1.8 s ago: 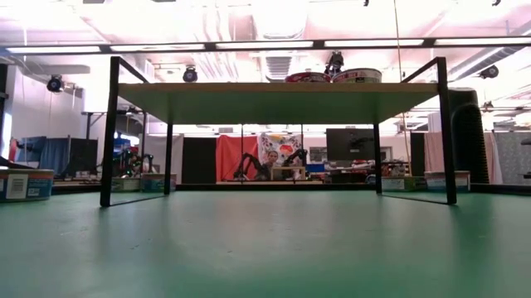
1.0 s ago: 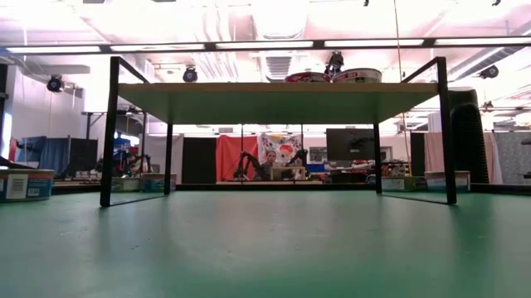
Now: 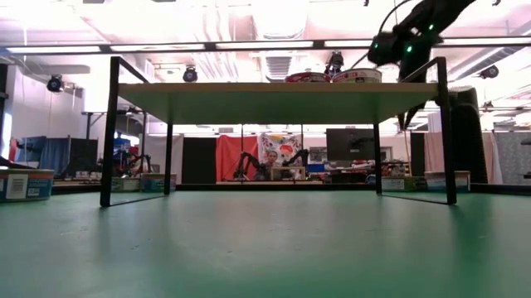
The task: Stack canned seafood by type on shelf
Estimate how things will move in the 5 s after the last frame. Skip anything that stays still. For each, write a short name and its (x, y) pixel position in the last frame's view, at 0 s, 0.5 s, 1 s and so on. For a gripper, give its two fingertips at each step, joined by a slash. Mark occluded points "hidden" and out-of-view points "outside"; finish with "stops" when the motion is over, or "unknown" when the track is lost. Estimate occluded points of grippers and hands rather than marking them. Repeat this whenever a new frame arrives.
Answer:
blue tuna can: (432, 184) (435, 184) (438, 184) (449, 185) (463, 185) (463, 185) (465, 186) (476, 187) (506, 189) (513, 194) (444, 205)
teal and pink can: (447, 181) (458, 182) (469, 182) (489, 183) (510, 184) (511, 184) (516, 184) (524, 185) hidden (528, 183) (528, 183)
right gripper: (402, 131)/(405, 130) (419, 149)/(425, 148) (437, 166)/(446, 166) (456, 176)/(465, 176) (467, 176)/(476, 175) (467, 176)/(476, 175) (467, 177)/(477, 175) (475, 177)/(485, 177) (506, 177)/(516, 177) outside outside

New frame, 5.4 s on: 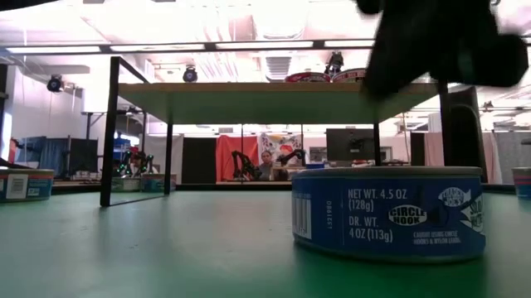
blue tuna can: (388, 214) (343, 215) (304, 216) (296, 216) (296, 216) (283, 216) (291, 215) (353, 225) (388, 230) (399, 231) (331, 149)
left gripper: outside outside (10, 189)/(29, 166) (65, 234)/(58, 204) (166, 198)/(182, 181) (194, 214)/(222, 176) (260, 239)/(275, 182) (367, 273)/(329, 199) (435, 284)/(360, 209) (449, 286)/(368, 211) (351, 184)/(305, 146)
right gripper: (368, 93)/(377, 99) (387, 139)/(400, 145) (412, 172)/(426, 179) (447, 161)/(464, 171) (404, 192)/(460, 222) (347, 189)/(384, 223) (342, 187)/(381, 215) (368, 189)/(437, 205) (379, 190)/(461, 203) (381, 190)/(471, 203) outside

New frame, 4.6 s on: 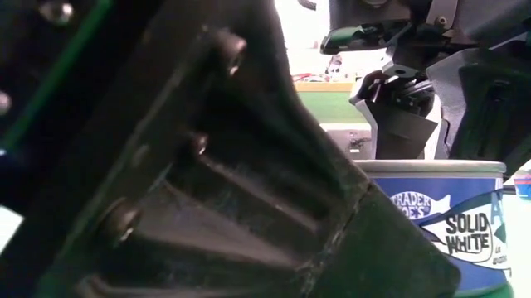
blue tuna can: (400, 231) (314, 128) (243, 38) (235, 3) (241, 17) (248, 38) (254, 58) (260, 79) stops
left gripper: (450, 286)/(369, 211) (327, 159)/(289, 130) (228, 58)/(224, 65) outside (242, 10)/(222, 29) (245, 34)/(228, 47) (248, 58)/(233, 65) (251, 82)/(239, 84) (253, 83)/(240, 85) (241, 82)/(235, 85) (230, 71)/(227, 73)
right gripper: (382, 190)/(473, 203) outside outside outside outside outside outside (250, 62)/(266, 70) (253, 73)/(272, 76) (255, 75)/(273, 78) (255, 67)/(274, 70)

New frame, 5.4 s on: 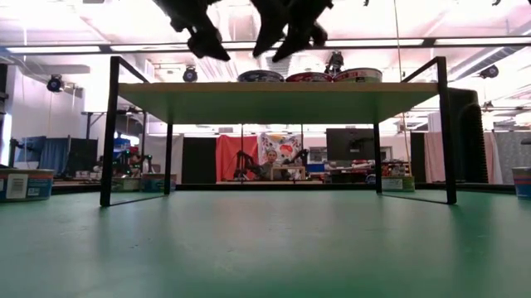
green tuna can: (397, 184) (397, 184) (397, 184) (397, 184) (397, 184) (400, 184) (419, 185) (446, 186) (466, 187) (494, 187) (510, 189)
left gripper: (227, 59)/(220, 57) (219, 14)/(206, 16) (208, 1)/(196, 1) (214, 2)/(199, 2) (209, 4)/(197, 3) (195, 0)/(183, 0) (183, 2)/(170, 0) outside outside outside outside
right gripper: (255, 55)/(275, 60) (292, 7)/(310, 21) (339, 50)/(362, 65) (370, 106)/(392, 118) (375, 155)/(391, 159) (381, 173)/(391, 176) (413, 177)/(422, 178) (443, 177)/(452, 178) (462, 177)/(472, 177) (483, 176)/(490, 176) (508, 176)/(513, 176)

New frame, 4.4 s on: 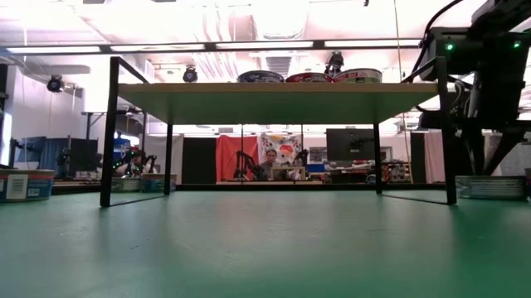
green tuna can: (490, 187) (507, 189) (524, 190) (491, 204) (459, 218) (452, 221) stops
left gripper: outside outside outside outside outside outside outside (25, 0)/(131, 27) (0, 0)/(173, 67) (4, 103)/(195, 130) (77, 253)/(217, 216)
right gripper: (478, 176)/(485, 176) (503, 176)/(508, 176) (528, 175)/(529, 175) (470, 147)/(478, 149) (412, 119)/(425, 123) outside outside outside outside outside outside

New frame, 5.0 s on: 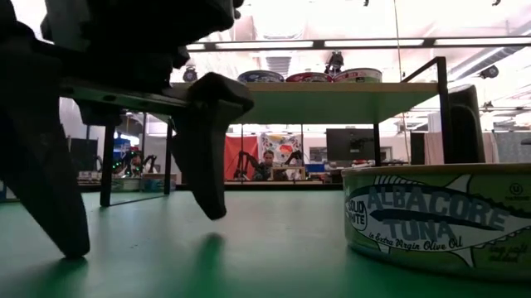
green tuna can: (452, 221) (422, 219) (391, 216) (330, 214) (329, 214) (324, 215) (310, 214) (290, 170) (346, 22) (319, 40) (291, 57)
left gripper: (77, 253)/(217, 216) (131, 229)/(245, 206) (186, 205)/(273, 196) (106, 215)/(231, 202) (119, 248)/(229, 229) (92, 249)/(222, 237) (69, 211)/(210, 221) (51, 60)/(178, 137) outside outside (251, 17)/(245, 18)
right gripper: outside outside (411, 199)/(423, 263) (390, 203)/(400, 255) (384, 204)/(384, 256) (354, 208)/(340, 260) (325, 209)/(302, 259) (299, 168)/(280, 200) (345, 32)/(347, 5) (329, 49)/(319, 31) (312, 65)/(292, 57)

